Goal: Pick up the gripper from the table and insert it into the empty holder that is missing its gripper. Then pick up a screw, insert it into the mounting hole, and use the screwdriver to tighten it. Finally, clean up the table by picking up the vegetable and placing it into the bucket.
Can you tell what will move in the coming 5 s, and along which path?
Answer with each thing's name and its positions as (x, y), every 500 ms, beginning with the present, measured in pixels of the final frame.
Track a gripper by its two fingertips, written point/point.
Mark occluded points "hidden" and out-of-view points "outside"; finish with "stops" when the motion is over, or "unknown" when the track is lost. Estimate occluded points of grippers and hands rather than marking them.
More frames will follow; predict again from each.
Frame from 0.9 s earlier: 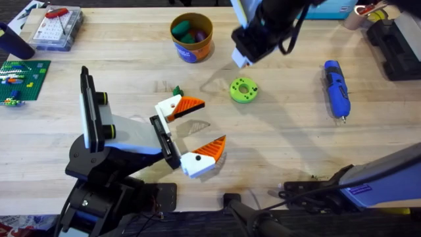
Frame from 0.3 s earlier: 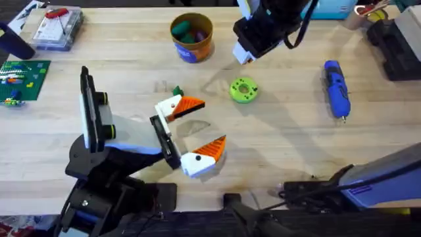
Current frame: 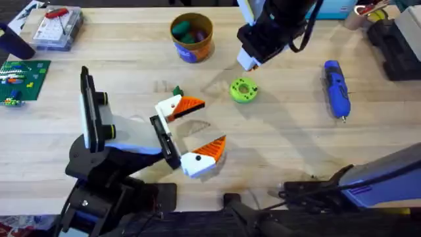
robot's right gripper: (253, 68)/(253, 68) (280, 58)/(280, 58) (272, 60)/(287, 53) (271, 69)/(311, 58) (271, 99)/(306, 91) (265, 93)/(300, 85) (253, 93)/(285, 87) (255, 90)/(285, 84) (249, 93)/(276, 85) (247, 95)/(274, 87) (251, 95)/(277, 88)

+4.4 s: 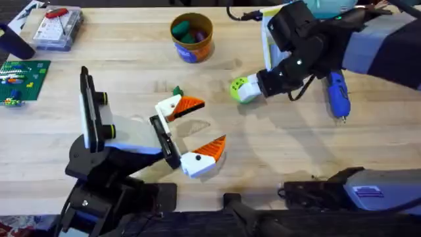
robot's right gripper: (248, 97)/(275, 90) (249, 94)/(275, 86) (249, 96)/(274, 87) (249, 88)/(270, 80) (252, 91)/(267, 85) (254, 90)/(265, 86) (255, 91)/(263, 88) (258, 89)/(260, 89) stops

